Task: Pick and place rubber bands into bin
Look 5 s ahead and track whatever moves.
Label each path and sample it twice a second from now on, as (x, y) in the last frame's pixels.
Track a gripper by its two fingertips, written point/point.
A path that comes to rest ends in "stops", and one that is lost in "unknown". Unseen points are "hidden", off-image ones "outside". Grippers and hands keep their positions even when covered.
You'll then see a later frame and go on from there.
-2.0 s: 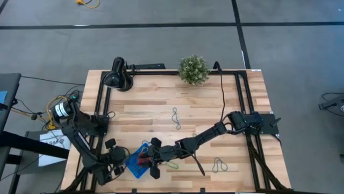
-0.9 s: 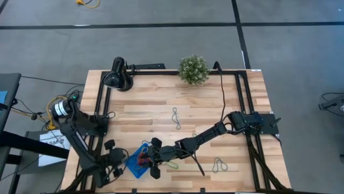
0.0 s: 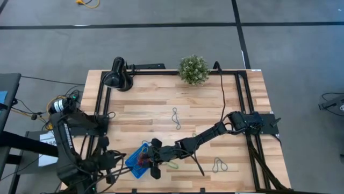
gray rubber band: (220, 165) (220, 165) (220, 165) (220, 165) (220, 165) (220, 165) (220, 165) (220, 165) (220, 165) (220, 165) (212, 163)
robot's left gripper: (126, 154)/(126, 154) (131, 153)/(131, 153) (134, 156)/(134, 156) (135, 155)/(135, 155) (136, 150)/(137, 154) (137, 145)/(138, 150) (140, 138)/(142, 142) (147, 131)/(147, 135) (163, 130)/(162, 134) (170, 121)/(170, 126) (172, 121)/(172, 125)
robot's right gripper: (140, 165)/(141, 159) (148, 185)/(147, 179) outside/(153, 193) outside/(152, 192) (158, 193)/(156, 186) (183, 133)/(185, 126) (201, 120)/(203, 116) (210, 142)/(212, 140) (216, 164)/(218, 161) (226, 166)/(229, 164) (226, 166)/(228, 163)

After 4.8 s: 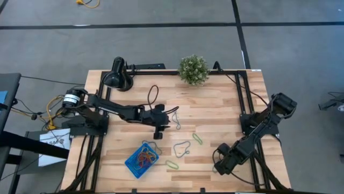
gray rubber band: (220, 165) (201, 160) (183, 154) (164, 149) (143, 151) (138, 160) (141, 158) stops
robot's left gripper: (171, 122)/(170, 126) (169, 116)/(170, 121) (153, 106)/(153, 112) (143, 110)/(142, 116) (141, 105)/(141, 110) (141, 105)/(141, 111) (141, 104)/(141, 110) (142, 104)/(142, 109) (150, 106)/(152, 111) (171, 122)/(170, 126) (178, 129)/(177, 132)
robot's right gripper: (226, 166)/(229, 163) (228, 166)/(229, 165) (209, 164)/(209, 164) (168, 147)/(168, 147) (144, 148)/(144, 148) (141, 155)/(141, 155) (146, 154)/(146, 152) (143, 163)/(144, 157) (168, 163)/(168, 156) (195, 147)/(197, 141) (205, 152)/(207, 148)

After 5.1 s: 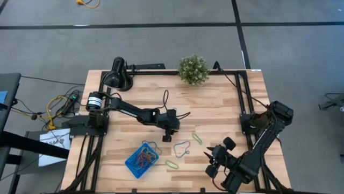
gray rubber band: (176, 119) (176, 119) (176, 119) (176, 119) (167, 124) (157, 139) (146, 153) (142, 159) stops
robot's left gripper: (179, 127)/(178, 131) (179, 127)/(179, 130) (180, 128)/(180, 131) (178, 126)/(178, 126) (168, 128)/(168, 128) (141, 153)/(141, 153) (140, 161)/(140, 161) (140, 160)/(140, 163) (139, 156)/(140, 160) stops
robot's right gripper: (204, 152)/(207, 148) (205, 151)/(207, 147) (205, 152)/(207, 148) (205, 152)/(207, 148) (205, 151)/(207, 147) (201, 148)/(204, 144) (199, 146)/(201, 143) (196, 147)/(199, 143) (188, 137)/(190, 134) (189, 152)/(189, 148) (186, 153)/(187, 149)

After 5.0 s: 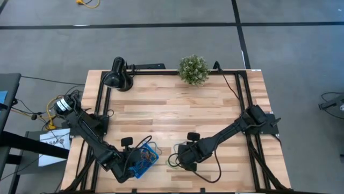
gray rubber band: (182, 149) (182, 149) (181, 149) (169, 154) (147, 162) (140, 164) (141, 164) stops
robot's left gripper: (138, 155)/(139, 158) (138, 155)/(139, 158) (138, 155)/(138, 159) (139, 155)/(139, 158) (136, 145)/(137, 148) (133, 137)/(134, 140) stops
robot's right gripper: (186, 153)/(187, 149) (187, 153)/(187, 149) (186, 153)/(186, 150) (168, 156)/(168, 156) (146, 163)/(146, 163) (137, 165)/(137, 165) (134, 159)/(134, 155) (146, 173)/(145, 169) (144, 178)/(144, 178) (145, 176)/(145, 176) (143, 169)/(143, 169)

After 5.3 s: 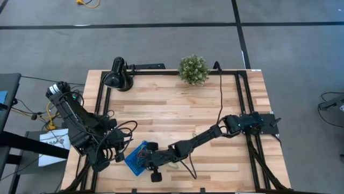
blue plastic bin: (141, 158) (141, 158) (141, 158) (141, 158) (141, 158) (139, 159) (134, 162) stops
gray rubber band: (142, 156) (142, 156) (142, 156) (142, 156) (142, 156) (141, 157) (136, 160) (135, 161) (134, 160) (134, 160) hidden
gray rubber band: (141, 157) (141, 157) (141, 157) (141, 157) (141, 157) (139, 158) (134, 161) (133, 162) (132, 161) (132, 161) hidden
gray rubber band: (142, 162) (142, 161) (142, 161) (142, 161) (142, 161) (140, 162) (135, 164) stops
robot's left gripper: (132, 136)/(133, 139) (136, 132)/(137, 135) (146, 128)/(146, 131) (155, 136)/(154, 139) (162, 150)/(161, 153) (165, 151)/(163, 154) (154, 152)/(153, 155) (159, 153)/(157, 157) (160, 152)/(159, 156) (160, 153)/(160, 153) (152, 151)/(152, 151)
robot's right gripper: (142, 167)/(142, 167) (152, 170)/(152, 170) (171, 171)/(171, 171) (179, 172)/(179, 172) (180, 171)/(180, 171) (182, 175)/(182, 175) (185, 179)/(185, 179) stops

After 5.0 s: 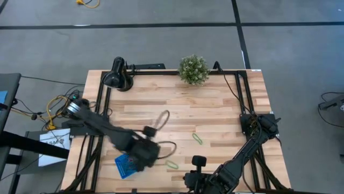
robot's left gripper: (152, 151)/(152, 151) (127, 152)/(127, 152) (126, 159)/(126, 159) (124, 158)/(124, 158) (127, 160)/(127, 163) (129, 159)/(128, 164) (129, 159)/(129, 163) (130, 158)/(130, 162) stops
robot's right gripper: (184, 178)/(184, 178) (184, 178)/(184, 178) (182, 176)/(182, 176) (180, 172)/(180, 172) (180, 172)/(180, 172) (176, 166)/(177, 164) (174, 162)/(174, 159) (173, 165)/(174, 162) (172, 166)/(173, 163) (170, 165)/(171, 163) (168, 168)/(169, 166)

